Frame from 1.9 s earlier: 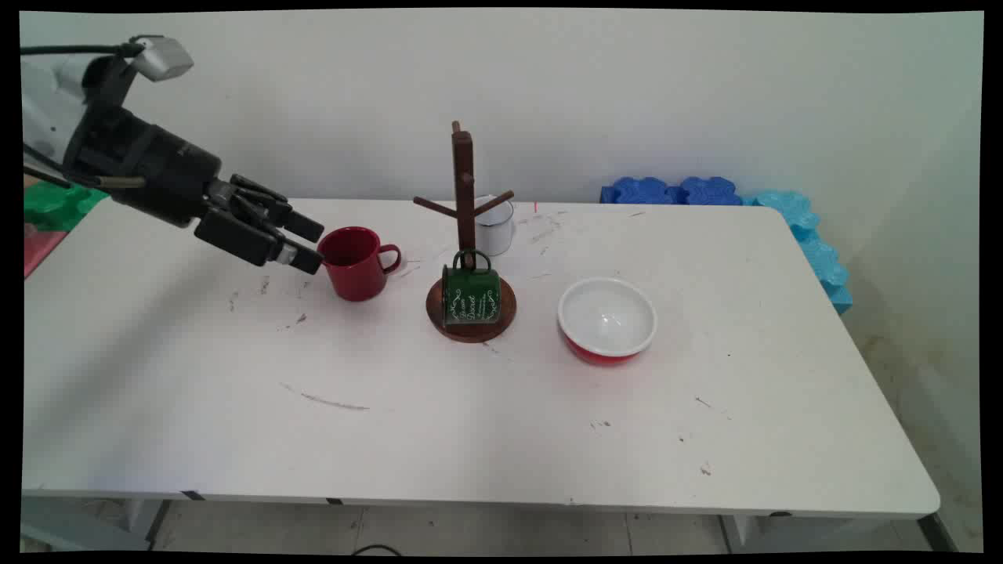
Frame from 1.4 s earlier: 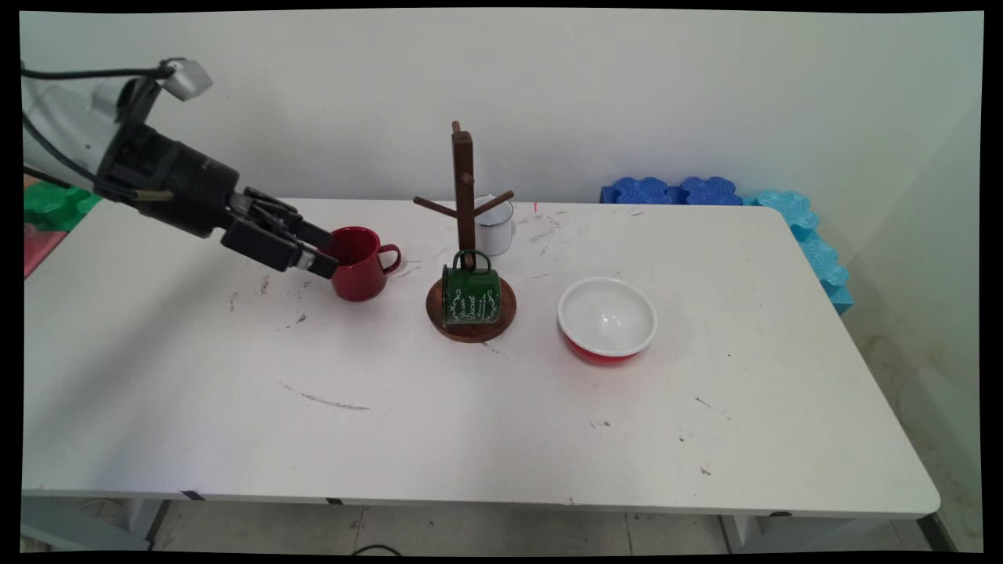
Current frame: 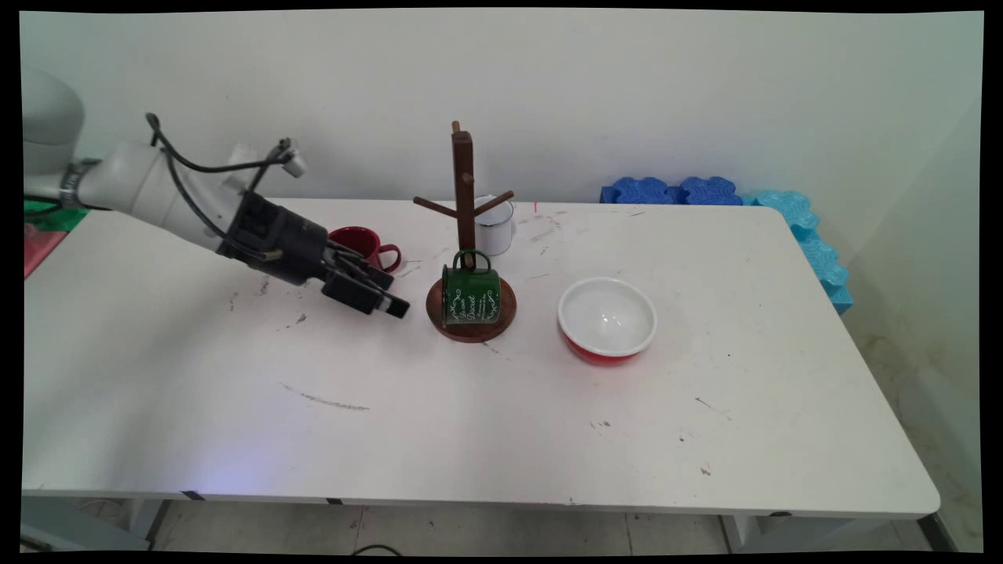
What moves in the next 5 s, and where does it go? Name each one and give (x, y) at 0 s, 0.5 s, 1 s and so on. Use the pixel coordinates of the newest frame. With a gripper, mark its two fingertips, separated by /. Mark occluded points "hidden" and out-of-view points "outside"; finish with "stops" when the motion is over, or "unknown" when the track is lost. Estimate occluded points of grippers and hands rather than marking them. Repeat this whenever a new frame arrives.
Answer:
black two-finger gripper: (404, 310)/(390, 282) (432, 322)/(417, 294) (452, 330)/(435, 300) (468, 338)/(450, 304) (476, 340)/(459, 304) (484, 334)/(468, 300) (487, 325)/(475, 305) (486, 318)/(481, 310) stops

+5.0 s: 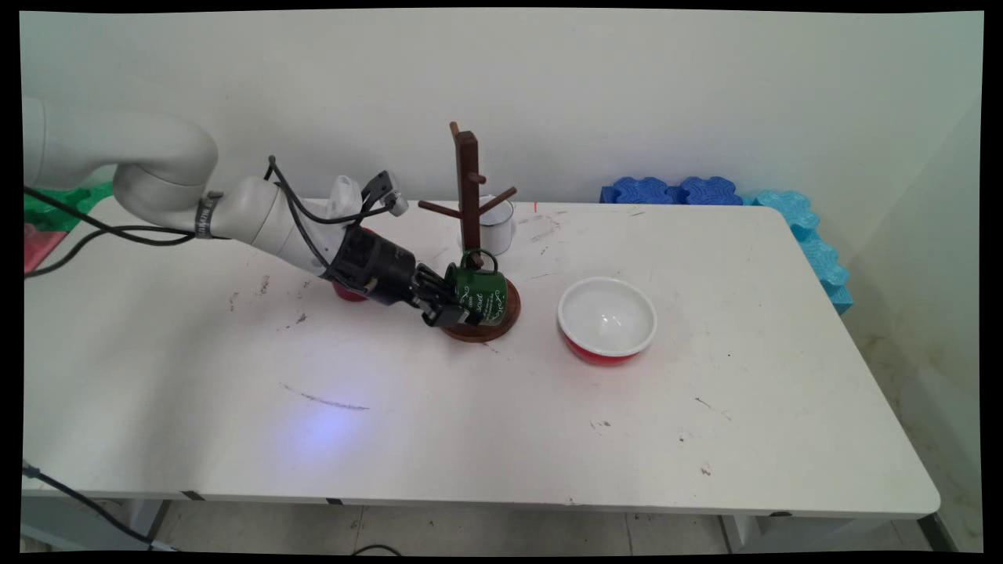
green mug with white lettering: (478, 291) (476, 291) (476, 291) (476, 291) (475, 291) (476, 291) (476, 291) (476, 294) (476, 298) (474, 301) (454, 302)
black two-finger gripper: (480, 320)/(476, 312) (478, 320)/(475, 312) (475, 320)/(473, 312) (473, 318)/(472, 310) (472, 319)/(470, 312) (472, 319)/(471, 311) (473, 318)/(472, 310) (471, 322)/(469, 314) (469, 326)/(467, 318) (464, 329)/(463, 321) (445, 331)/(444, 323)

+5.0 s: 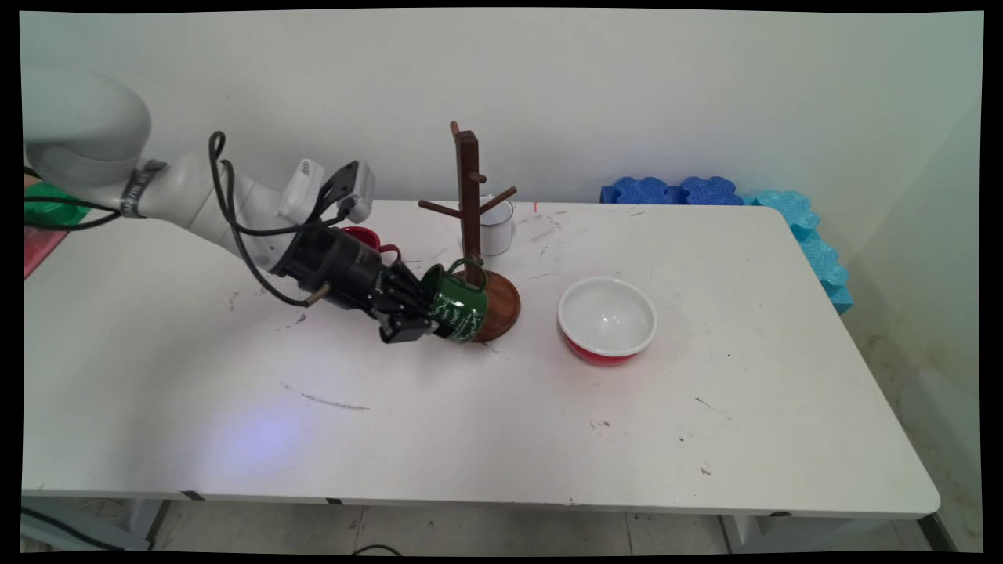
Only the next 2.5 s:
green mug with white lettering: (454, 302) (421, 303) (380, 305) (346, 309) (326, 319) (318, 324)
black two-finger gripper: (445, 331)/(444, 323) (410, 331)/(411, 323) (368, 332)/(369, 324) (332, 337)/(333, 329) (310, 346)/(311, 338) (301, 351)/(303, 343)

